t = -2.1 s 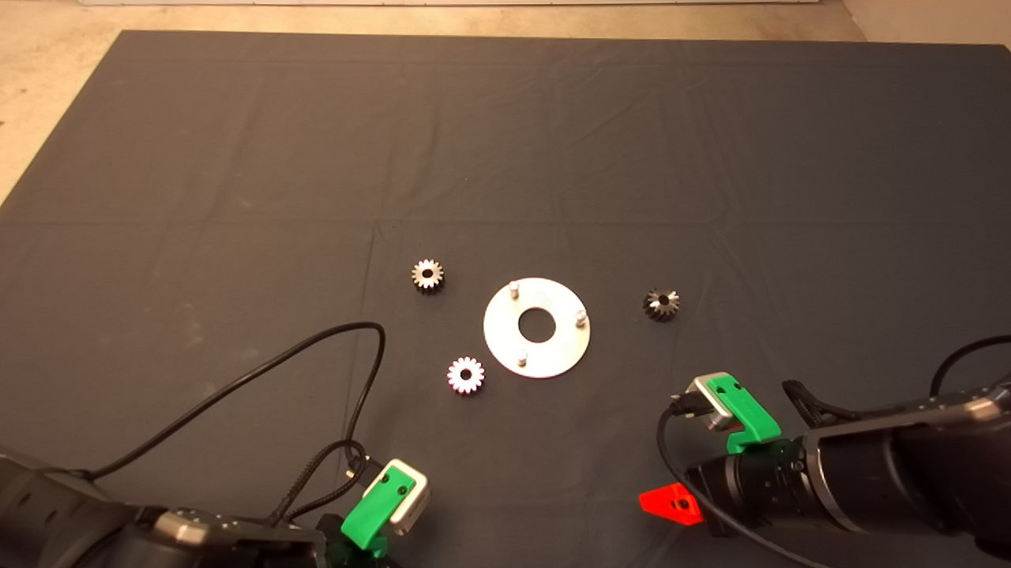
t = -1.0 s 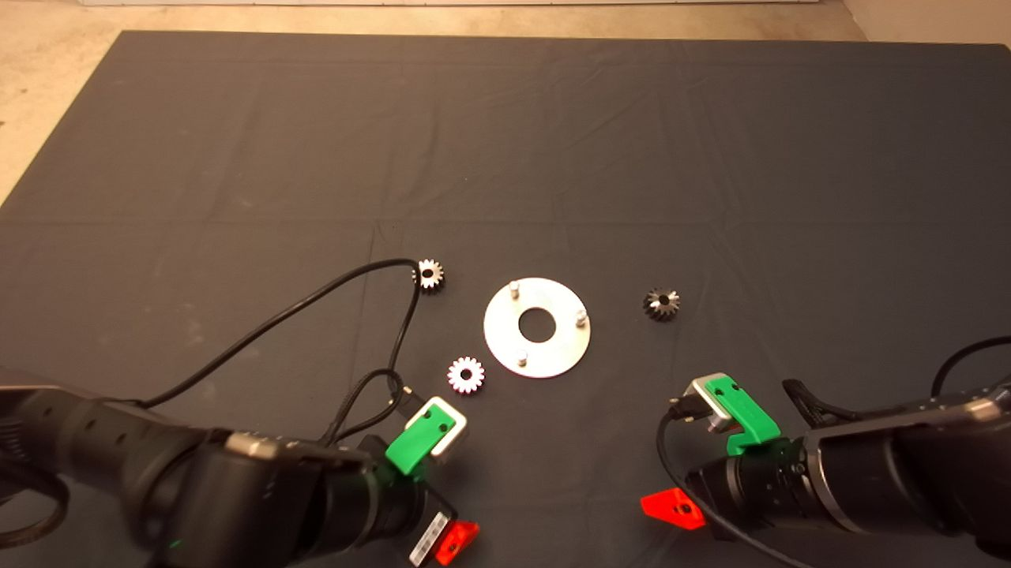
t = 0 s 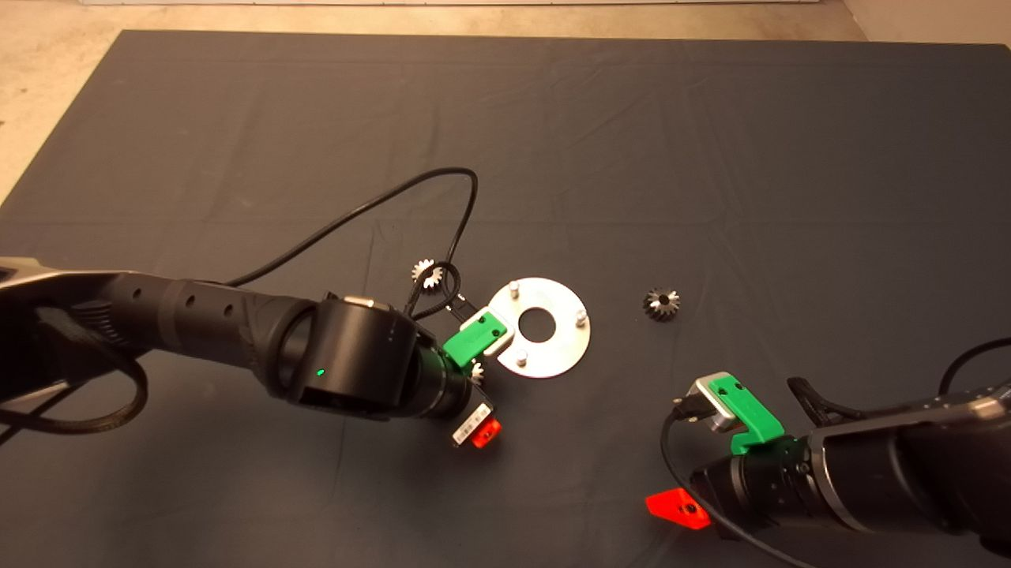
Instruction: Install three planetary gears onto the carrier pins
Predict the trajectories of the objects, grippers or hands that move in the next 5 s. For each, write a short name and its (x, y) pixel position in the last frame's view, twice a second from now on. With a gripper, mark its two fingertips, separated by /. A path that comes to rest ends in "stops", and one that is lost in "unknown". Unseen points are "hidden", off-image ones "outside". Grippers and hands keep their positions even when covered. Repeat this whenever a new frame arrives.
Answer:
robot's left gripper: (439, 371)/(493, 425) (436, 355)/(486, 406) (443, 355)/(491, 404) (446, 357)/(490, 400) (452, 367)/(490, 405) (456, 376)/(489, 410) (458, 376)/(484, 403) (459, 375)/(479, 395) (461, 374)/(479, 392) (462, 376)/(478, 392) (471, 366)/(486, 384)
robot's right gripper: (655, 500)/(722, 475) (660, 498)/(727, 473) (661, 498)/(728, 473) (661, 498)/(728, 473) (661, 497)/(729, 473) (665, 496)/(733, 472) (672, 493)/(740, 470) stops

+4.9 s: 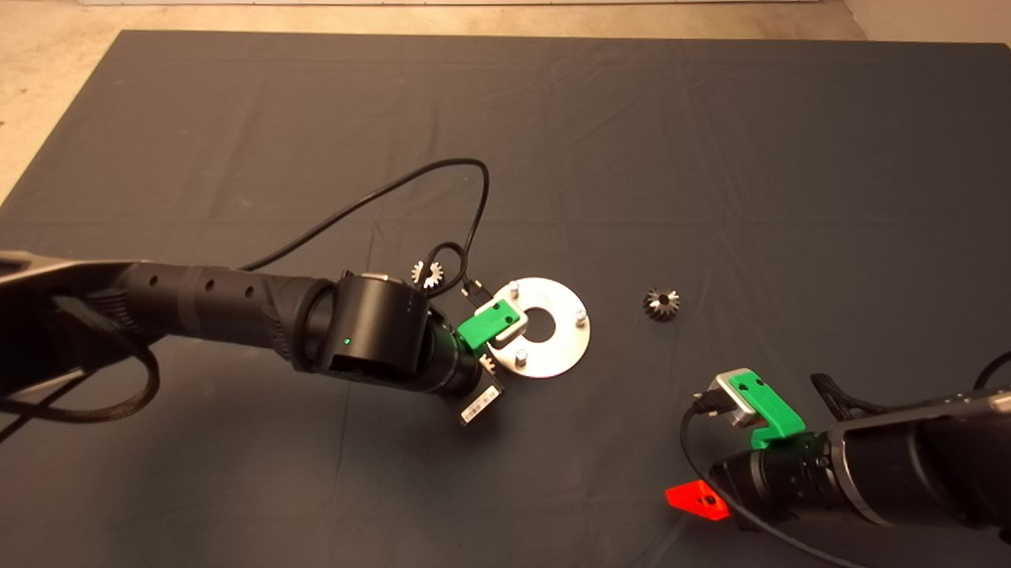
silver planetary gear: (477, 368) (497, 356) (512, 353) hidden hidden hidden hidden hidden hidden hidden hidden
robot's left gripper: (470, 371)/(486, 388) (479, 356)/(495, 375) (501, 359)/(516, 378) (500, 351)/(515, 370) (503, 349)/(518, 367) (508, 349)/(523, 367) (512, 347)/(528, 365) stops
robot's right gripper: (674, 493)/(742, 470) (675, 493)/(743, 470) (675, 493)/(743, 470) (675, 493)/(743, 470) (676, 493)/(744, 470) (679, 492)/(748, 470) (685, 490)/(754, 468) (691, 488)/(760, 467) (692, 488)/(761, 467) (702, 486)/(771, 466) (705, 485)/(775, 465)

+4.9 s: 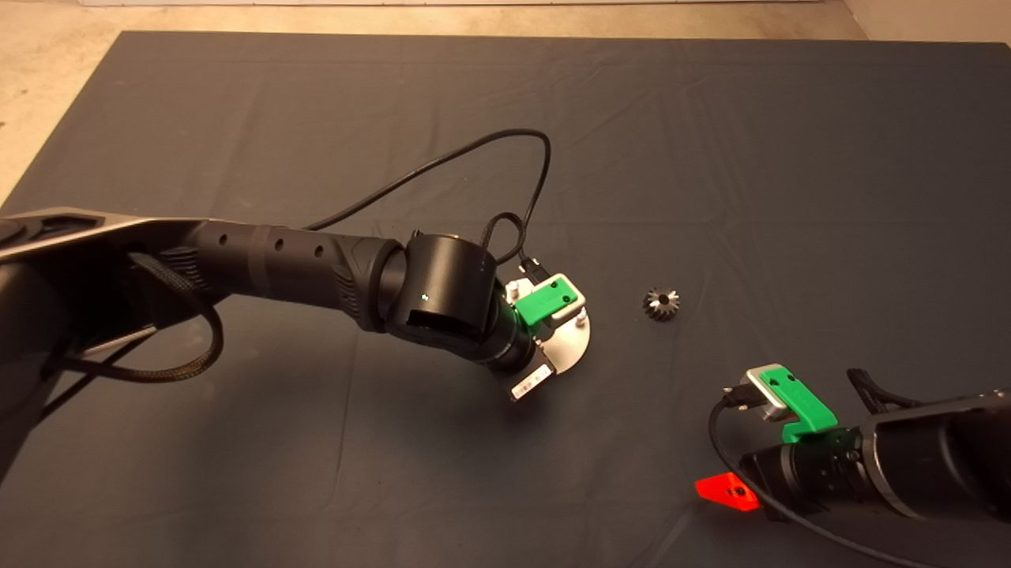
robot's left gripper: (517, 350)/(532, 367) (516, 348)/(531, 366) (511, 346)/(525, 364) (511, 346)/(525, 364) (511, 346)/(525, 364) (509, 344)/(526, 365) (508, 343)/(527, 367) (499, 304)/(521, 332) (453, 298)/(473, 325) (401, 263)/(419, 289) (408, 254)/(427, 278)

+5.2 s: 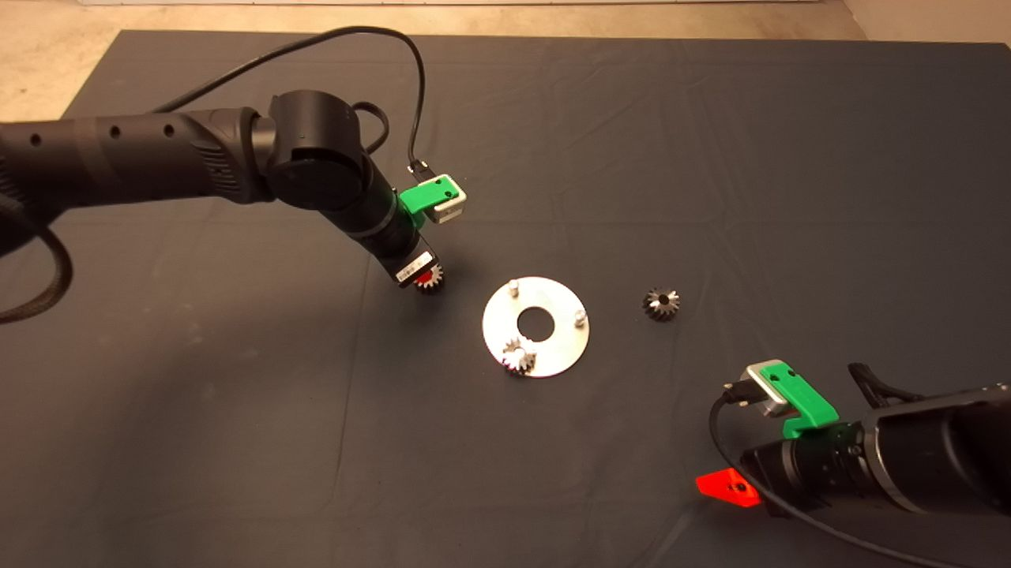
robot's left gripper: (407, 251)/(425, 274) (408, 247)/(427, 270) (415, 263)/(433, 285) (415, 270)/(433, 292) (417, 270)/(435, 291) (414, 271)/(431, 292) (416, 268)/(433, 288) (422, 268)/(437, 285) stops

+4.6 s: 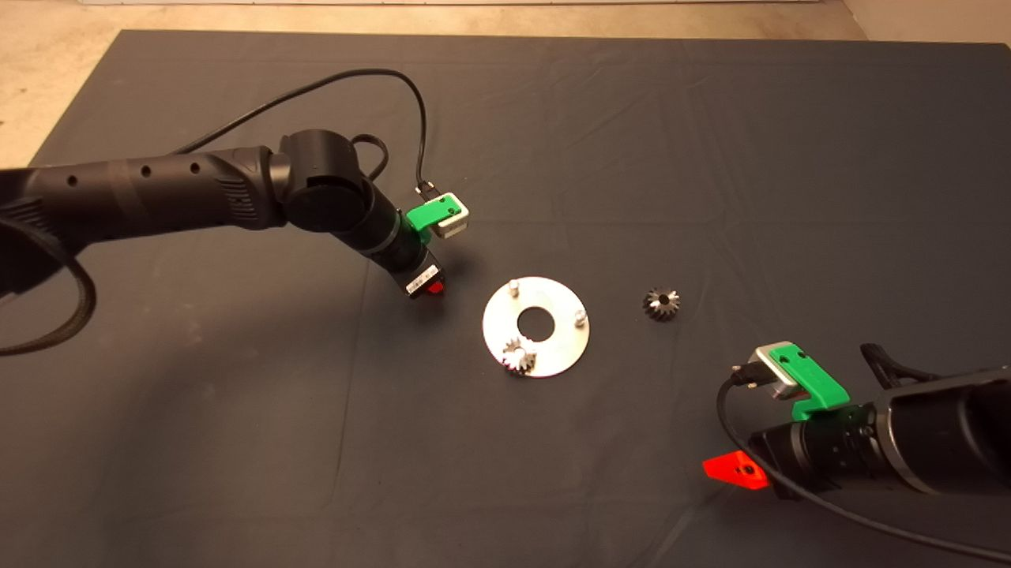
robot's left gripper: (425, 270)/(435, 282) (424, 265)/(432, 275) (429, 290)/(438, 301) (427, 244)/(435, 256) (465, 262)/(474, 275) (478, 261)/(489, 275) (509, 271)/(518, 285) (514, 273)/(523, 286) (511, 260)/(520, 273) (526, 266)/(534, 280) (522, 265)/(530, 278)

